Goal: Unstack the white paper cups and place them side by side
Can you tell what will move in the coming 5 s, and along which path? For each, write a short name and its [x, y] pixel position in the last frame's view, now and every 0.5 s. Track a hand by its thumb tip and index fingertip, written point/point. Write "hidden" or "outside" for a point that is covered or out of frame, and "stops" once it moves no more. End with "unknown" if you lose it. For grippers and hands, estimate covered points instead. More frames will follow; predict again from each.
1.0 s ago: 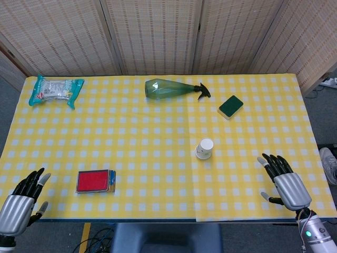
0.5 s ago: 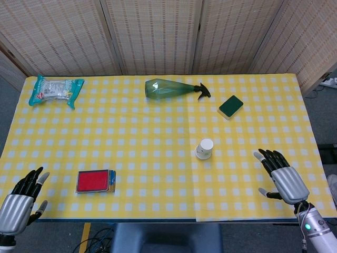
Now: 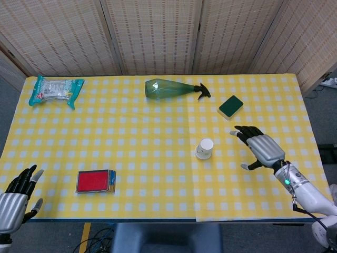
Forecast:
white paper cup: [204, 149] [204, 149] [204, 149] [204, 149] [204, 146] [204, 142] [205, 144] [203, 135] [189, 142] [180, 151] [181, 152]
left robot hand: [42, 200]/[43, 170] [37, 196]/[37, 166] [36, 196]/[36, 167] [35, 196]/[34, 167] [35, 196]/[33, 167] [35, 197]/[35, 168] [37, 198]/[37, 168] [38, 197]/[38, 168] [36, 198]/[34, 168] [31, 199]/[29, 169] [30, 200]/[28, 169]
right robot hand: [242, 166]/[231, 133] [216, 148]/[206, 119] [212, 152]/[202, 126] [209, 153]/[199, 133] [207, 150]/[199, 133] [207, 147]/[201, 132] [210, 149]/[203, 134] [207, 143]/[200, 125] [195, 149]/[186, 132] [183, 157]/[175, 142] [183, 157]/[174, 139]

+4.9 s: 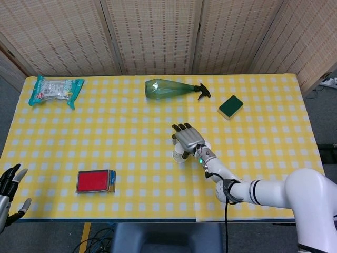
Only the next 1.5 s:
left robot hand: [29, 199]/[27, 169] [33, 200]/[31, 170] [39, 201]/[39, 171] [42, 202]/[43, 173]
right robot hand: [182, 158]/[174, 143] [194, 158]/[179, 126] [232, 172]/[224, 136] [276, 197]/[279, 161]

